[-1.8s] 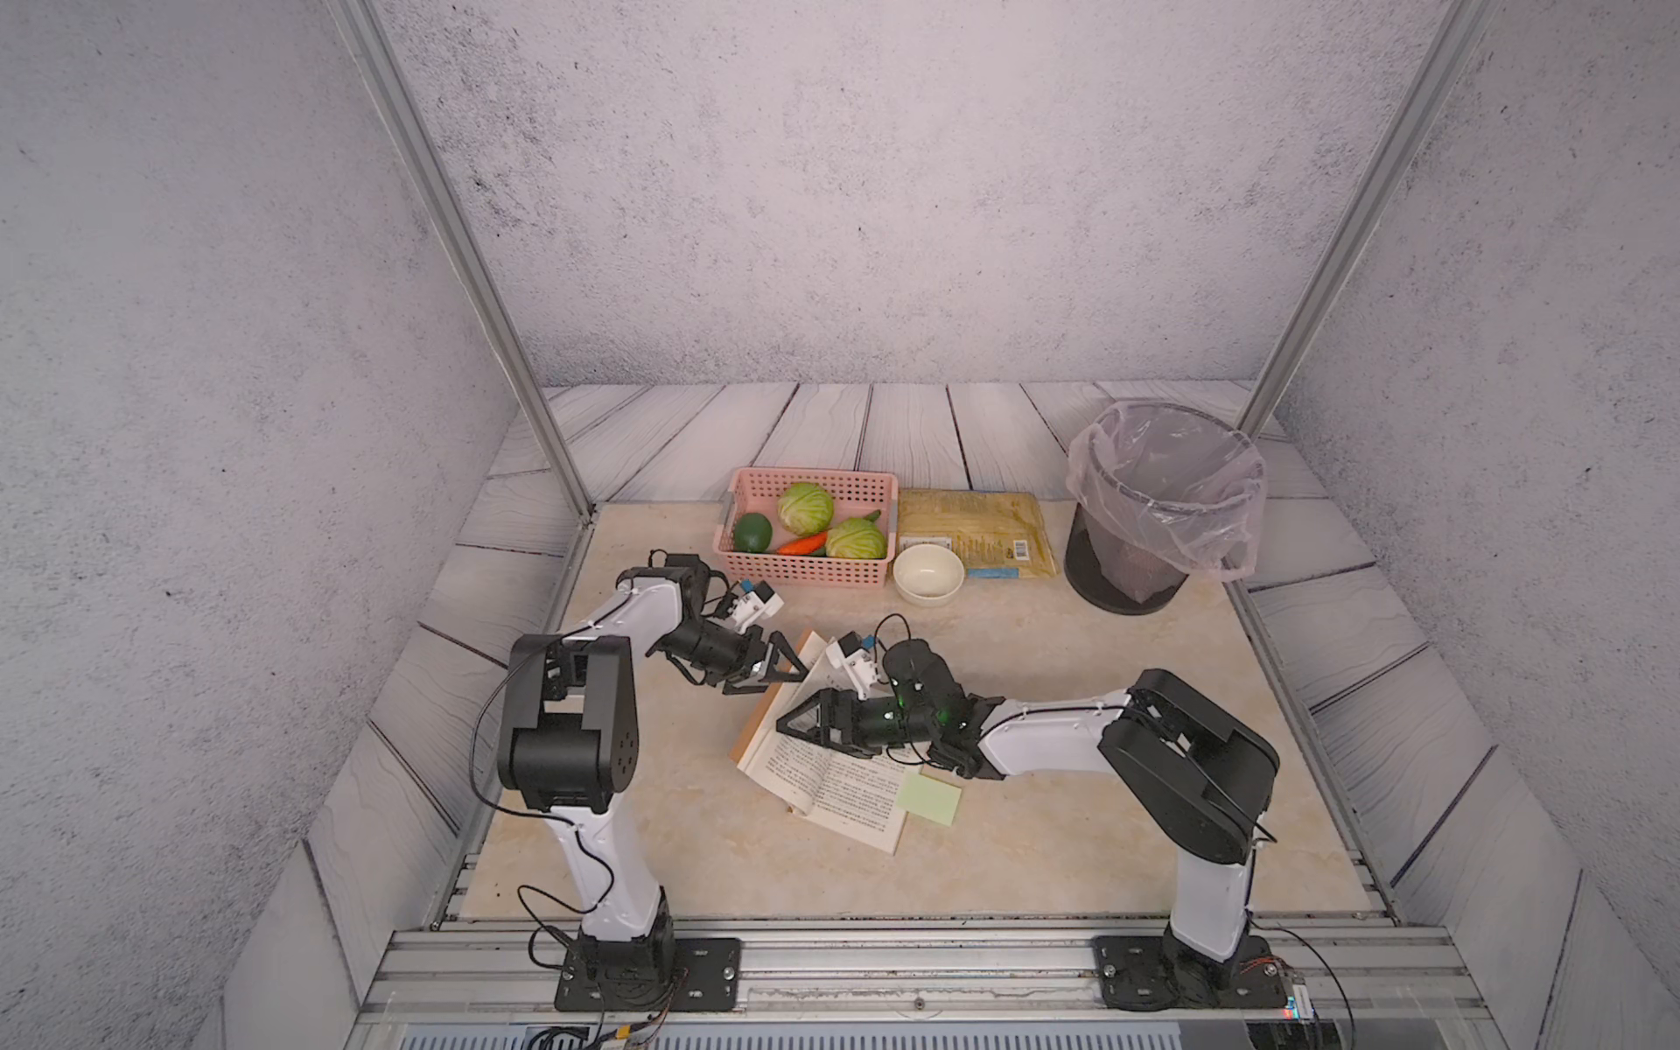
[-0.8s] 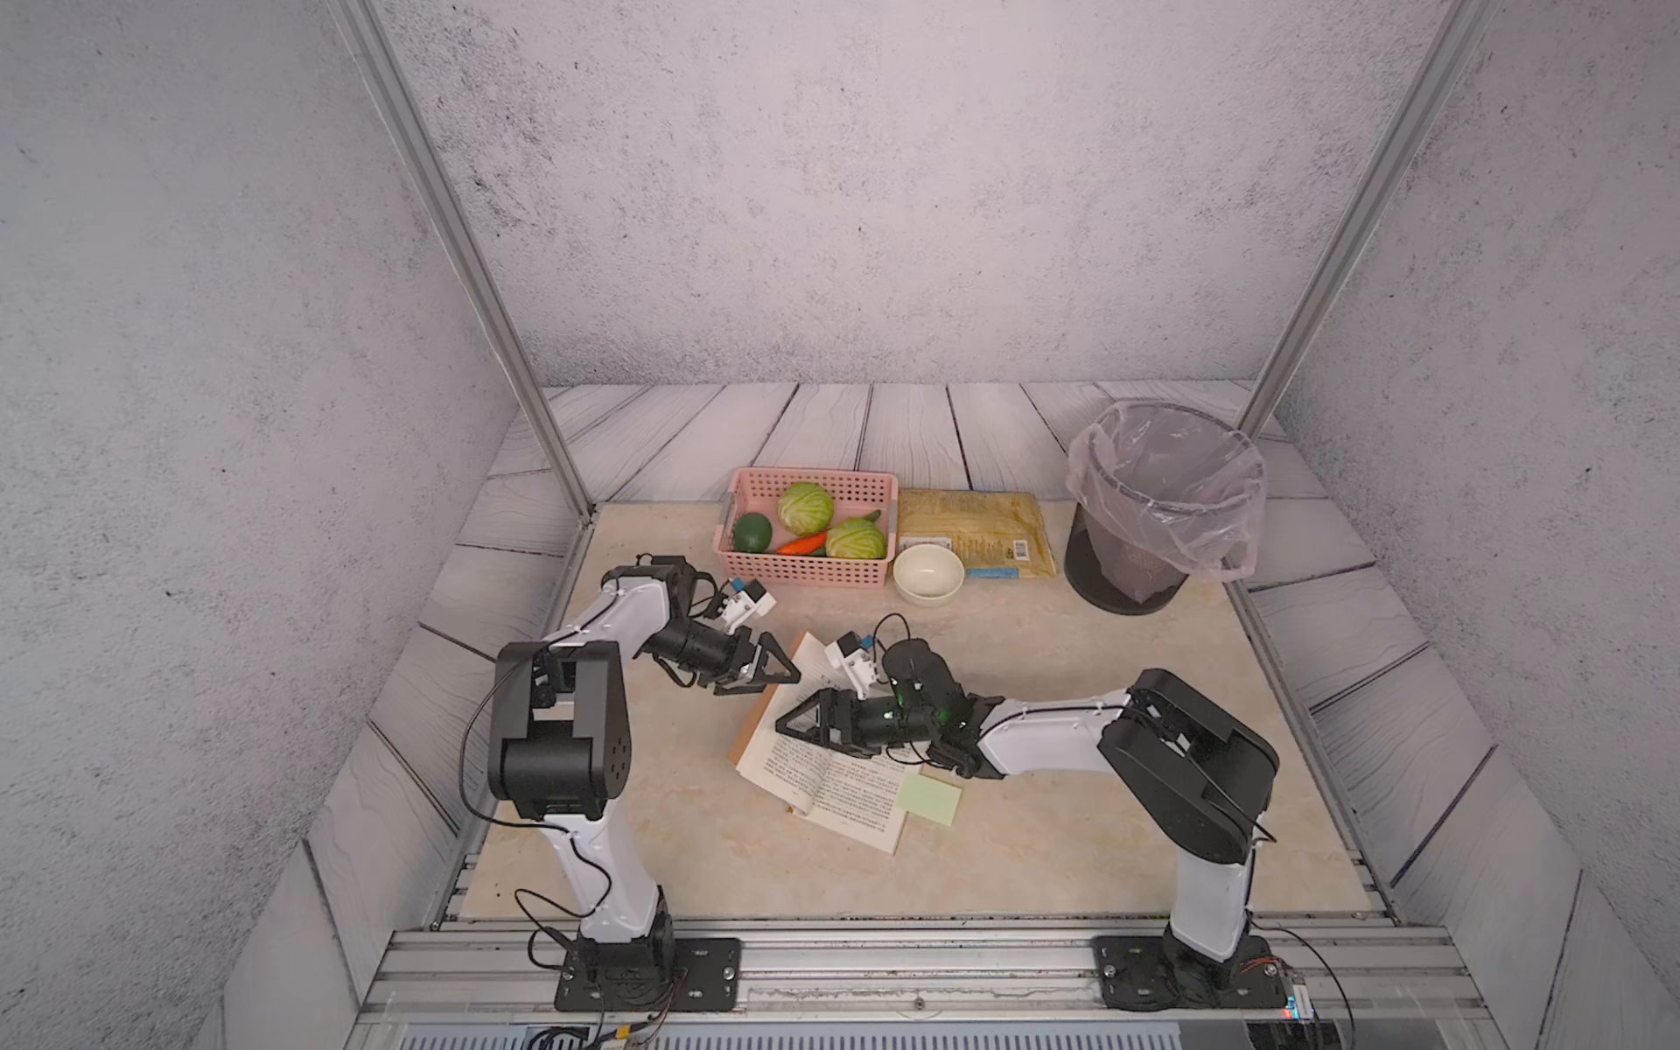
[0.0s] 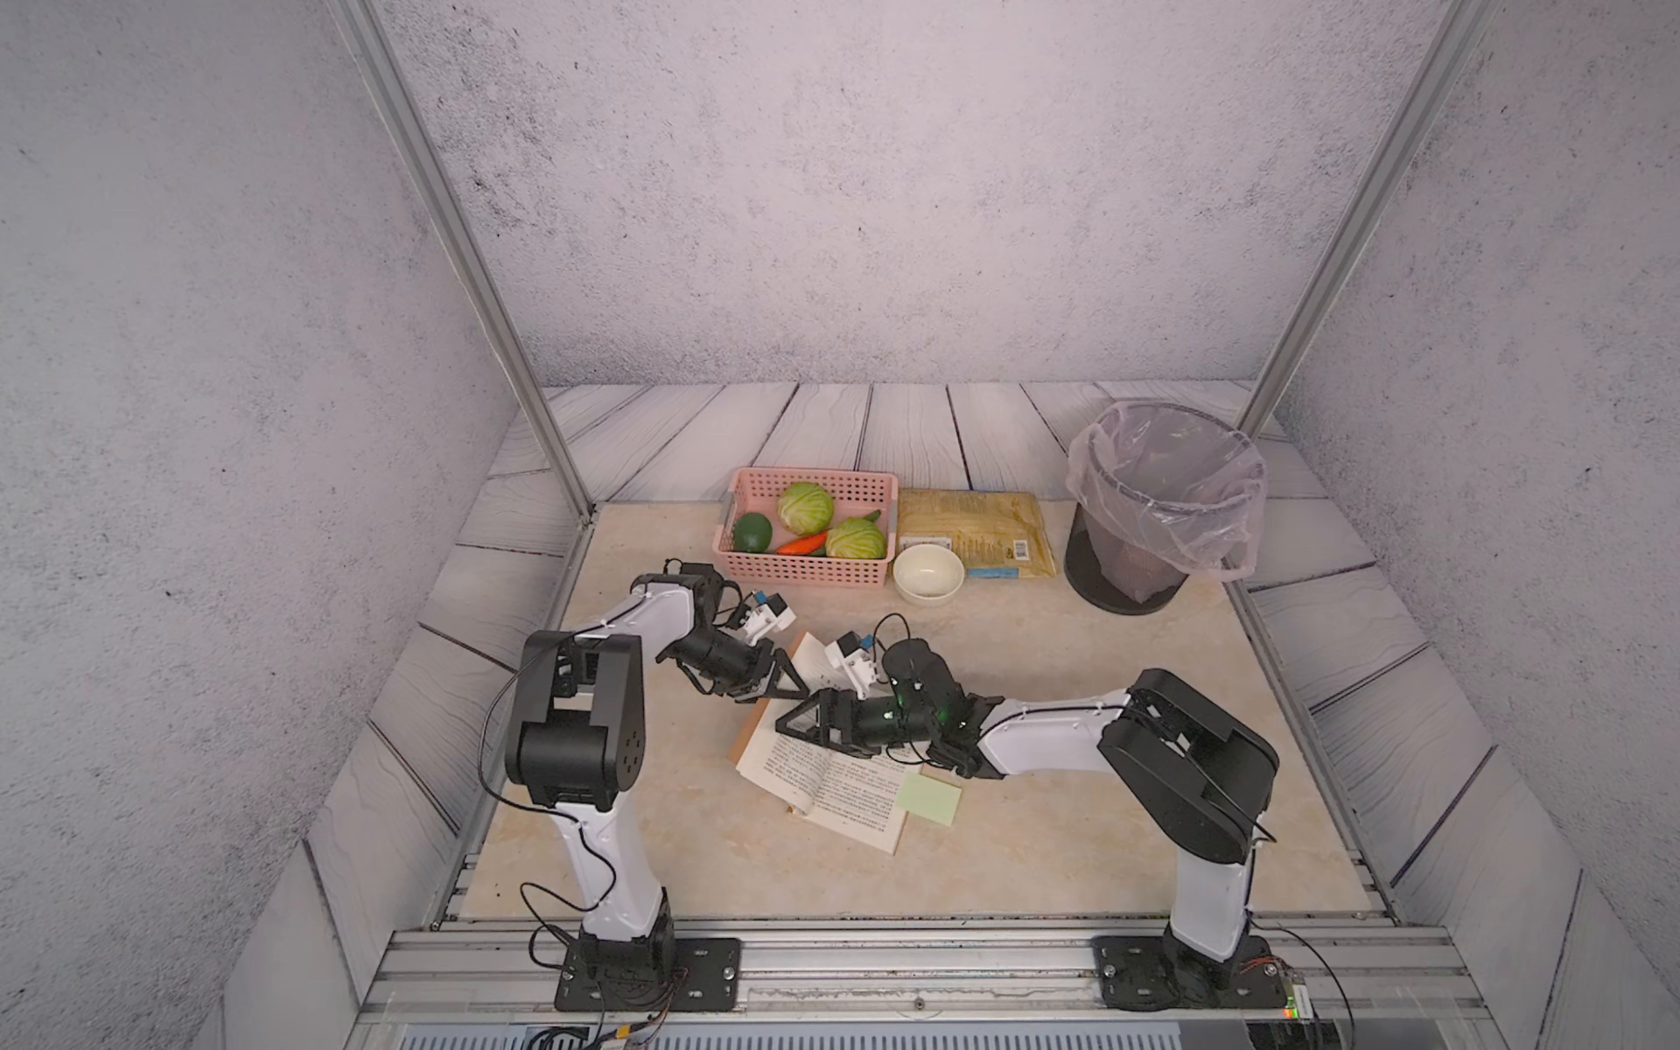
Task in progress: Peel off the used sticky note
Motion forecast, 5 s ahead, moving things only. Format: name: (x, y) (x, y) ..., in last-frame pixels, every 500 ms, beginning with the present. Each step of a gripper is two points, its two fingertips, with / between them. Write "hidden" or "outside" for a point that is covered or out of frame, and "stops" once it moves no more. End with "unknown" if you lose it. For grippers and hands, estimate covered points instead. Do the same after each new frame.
robot's right gripper: (776, 728)/(805, 737) (795, 731)/(828, 737) (915, 794)/(953, 798) (918, 815)/(951, 823) (909, 800)/(939, 810) (913, 795)/(932, 801) (931, 794)/(932, 794) (930, 794)/(930, 794) (919, 787)/(919, 787) (923, 790)/(923, 790) (901, 803)/(901, 802)

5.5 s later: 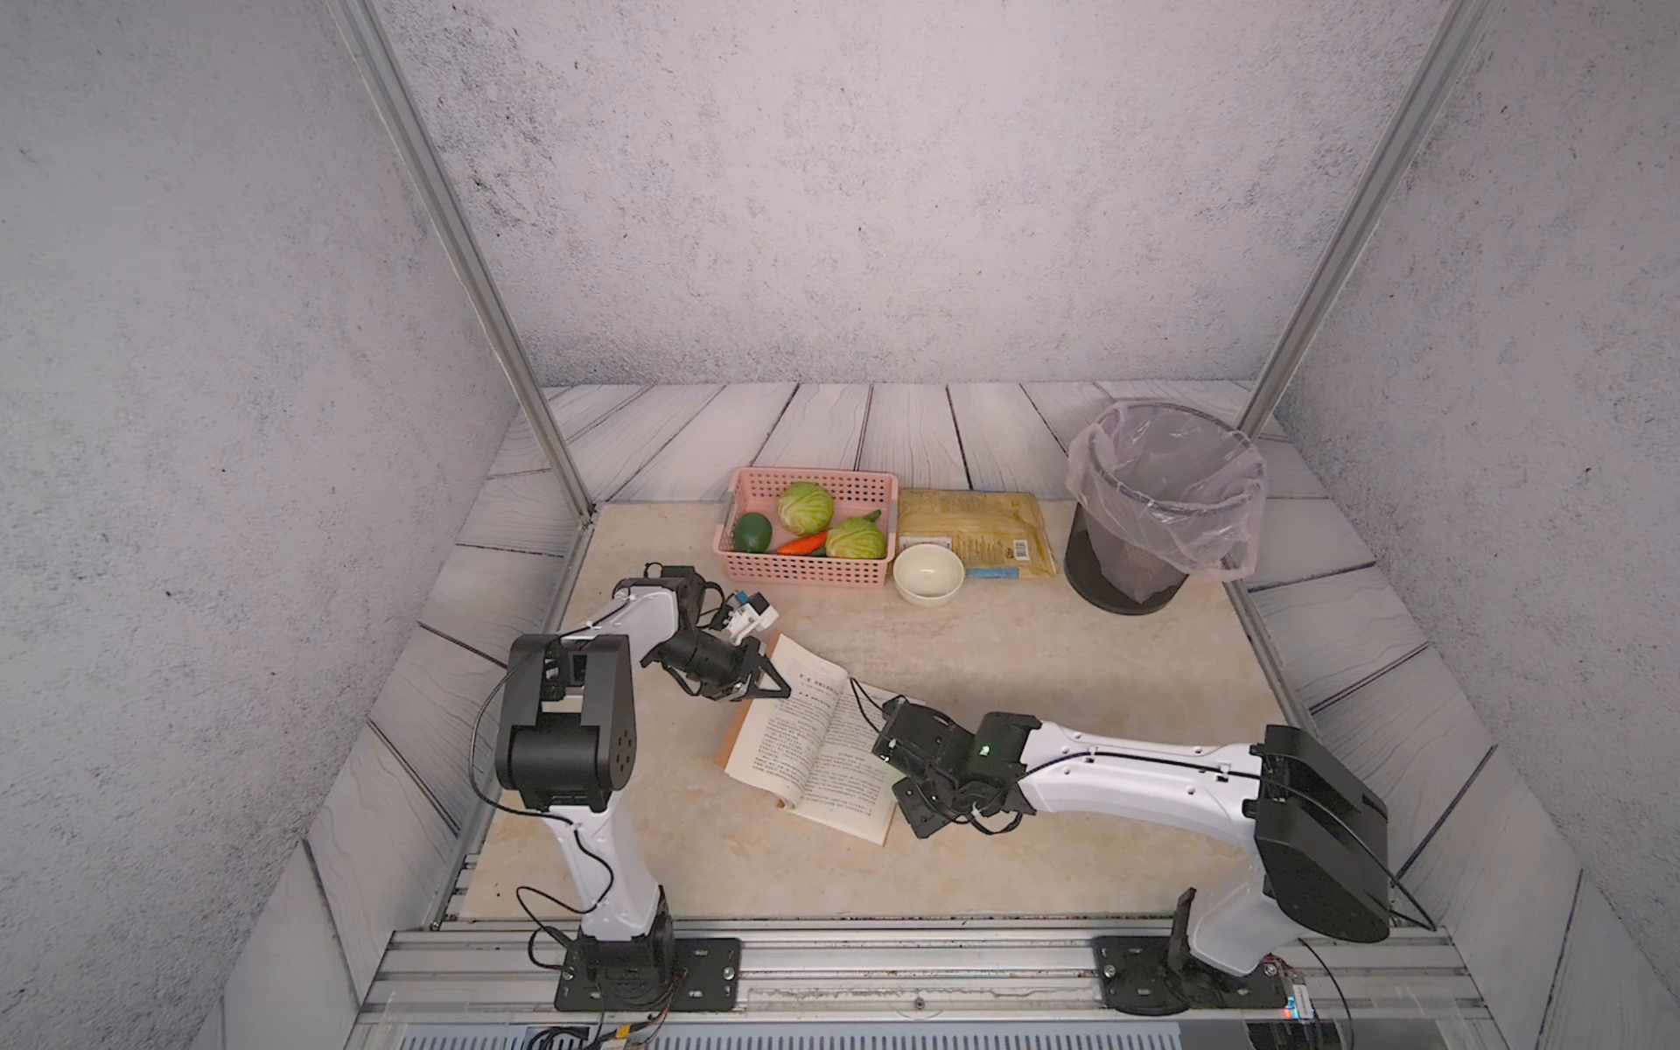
green sticky note: (911, 787) (927, 782) (1011, 643) (1153, 477) (1154, 476) hidden hidden hidden hidden hidden hidden
robot's right gripper: (922, 797)/(922, 796) (936, 793)/(936, 793) (1018, 659)/(1018, 659) (1177, 480)/(1177, 480) (1178, 445)/(1178, 445) (1158, 443)/(1196, 464) (1106, 478)/(1150, 496) (942, 736)/(978, 743) (886, 719)/(922, 728) stops

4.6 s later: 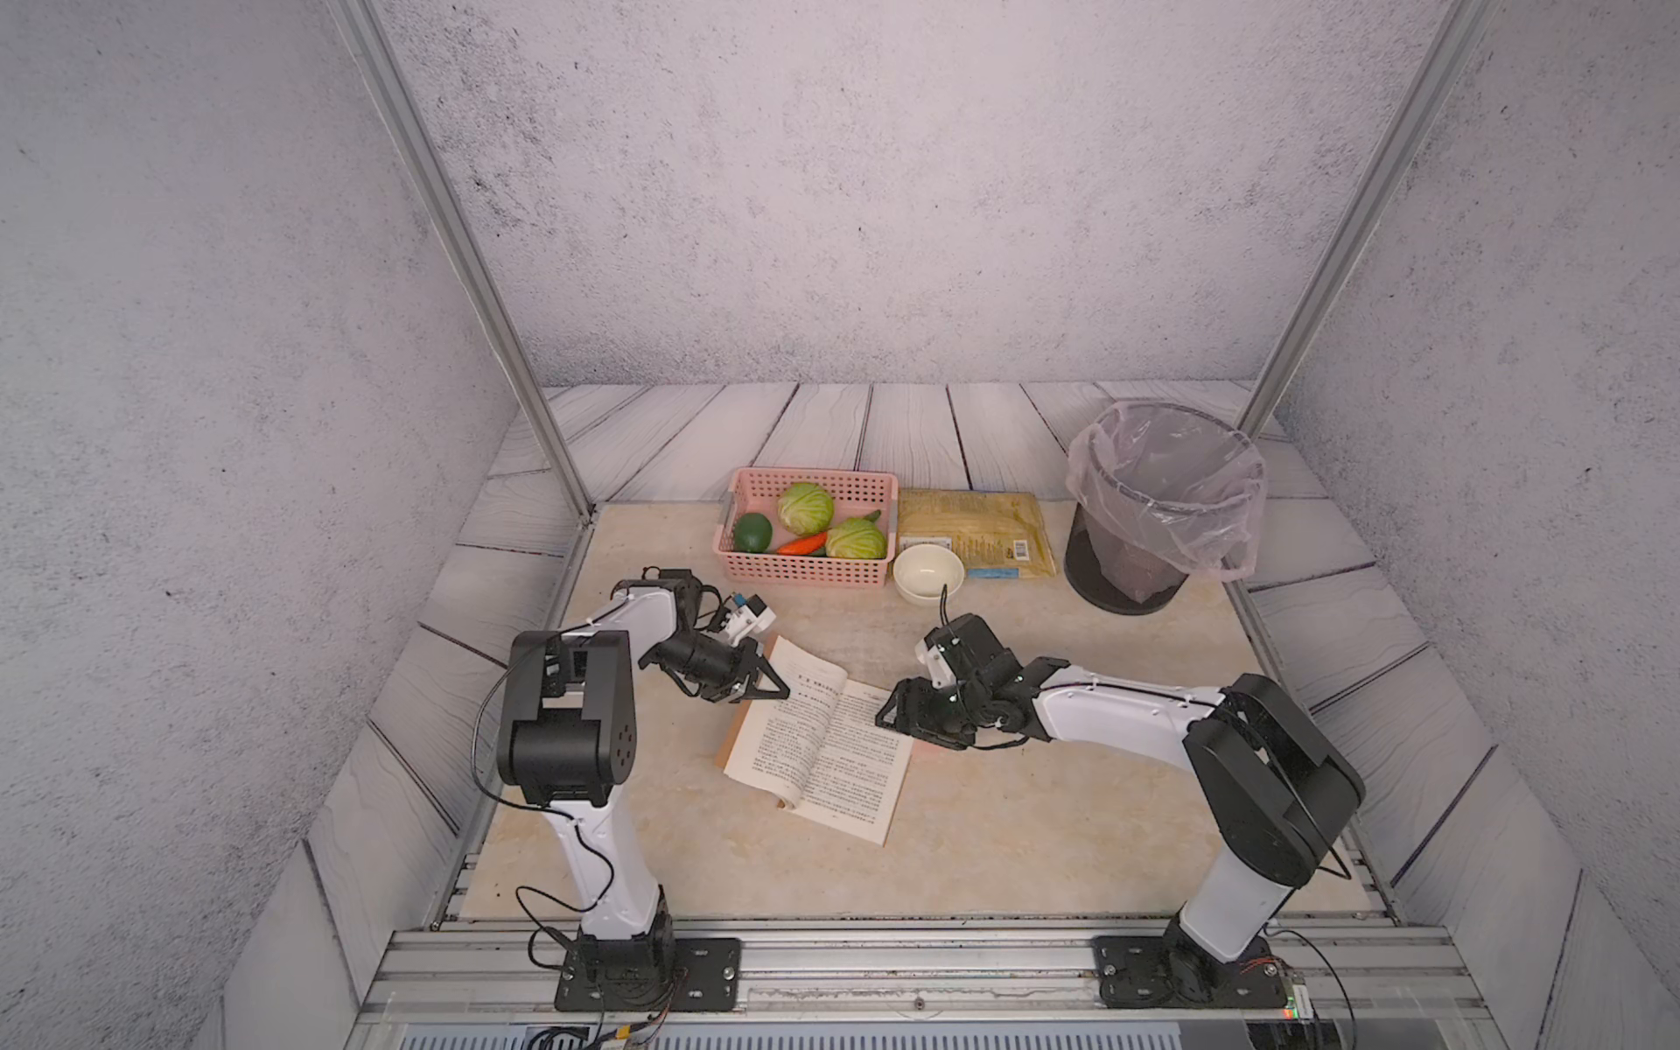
robot's right gripper: (877, 721)/(911, 732) (881, 729)/(916, 740) (881, 733)/(916, 744) (879, 730)/(913, 742) (876, 727)/(910, 739) (866, 723)/(899, 736) (857, 723)/(888, 734) (815, 727)/(842, 737) (799, 721)/(825, 732) stops

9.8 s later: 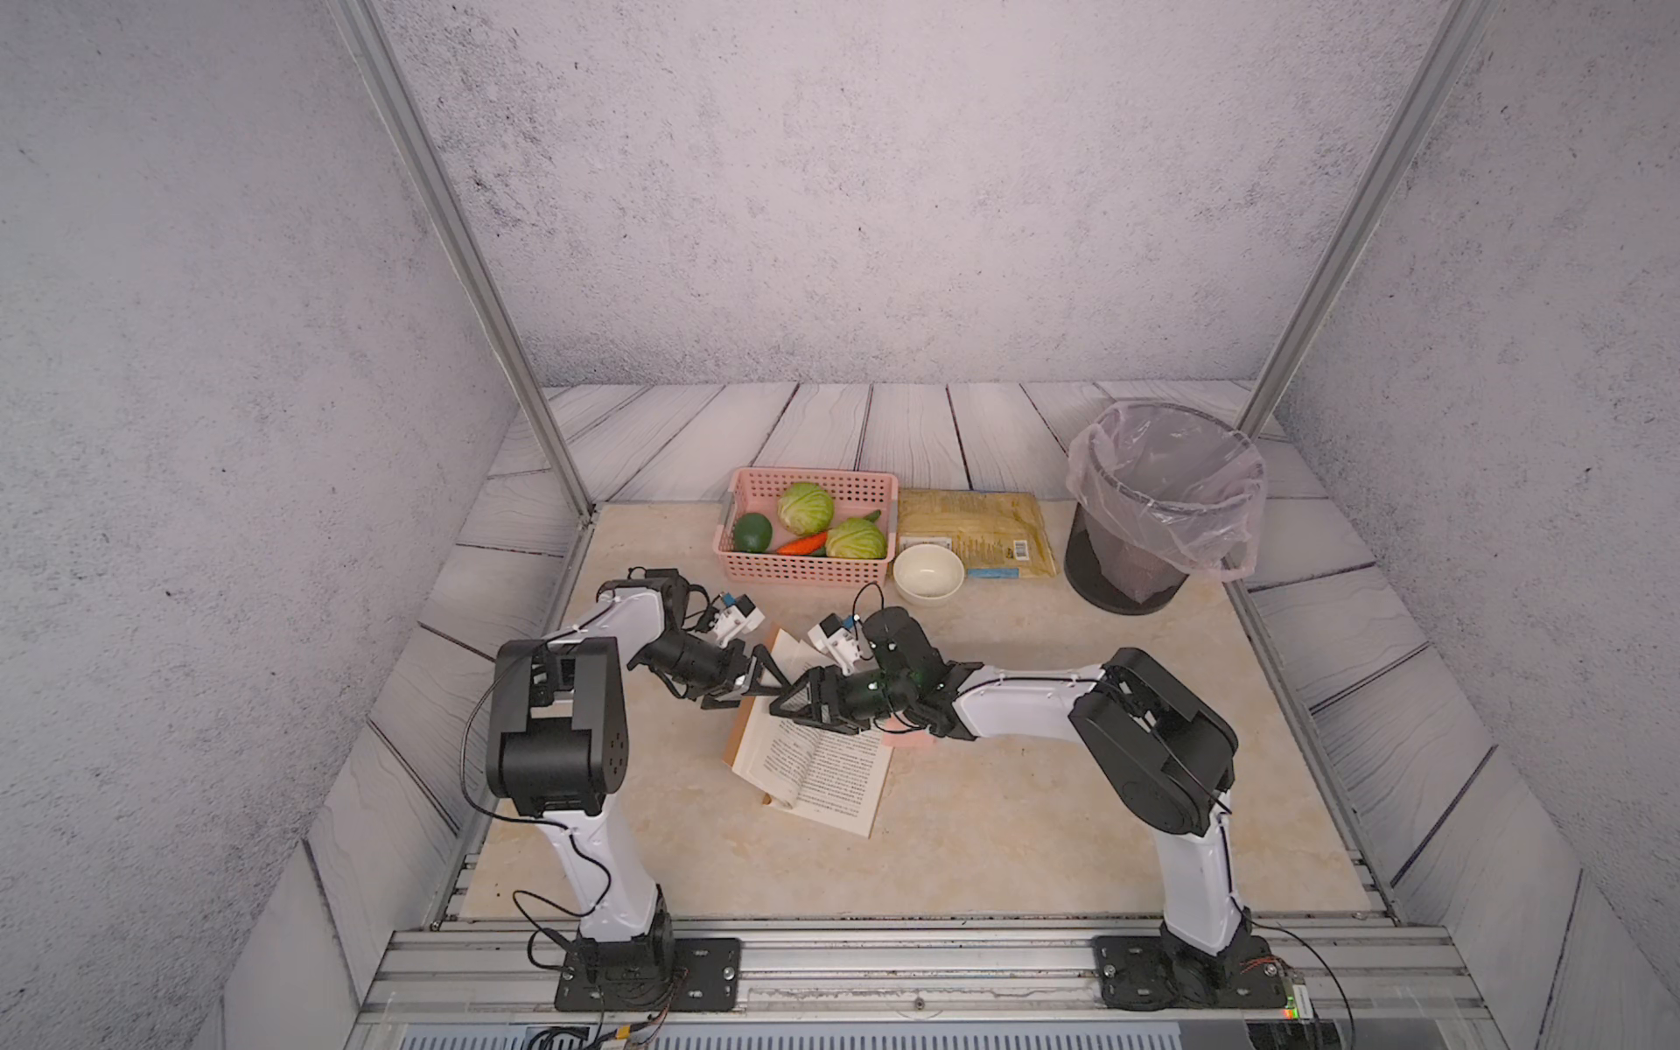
pink sticky note: (908, 730) (908, 730) (908, 730) (908, 730) (908, 730) (915, 734) (997, 661) (1099, 567) (1164, 494) (1189, 449) hidden
robot's right gripper: (769, 711)/(793, 720) (768, 709)/(791, 718) (840, 698)/(869, 705) (918, 769)/(952, 778) (903, 733)/(927, 741) (917, 734)/(918, 734) (932, 722)/(933, 722) (1060, 603)/(1060, 604) (1195, 489)/(1196, 489) (1193, 448)/(1199, 452) (1178, 426)/(1226, 462)

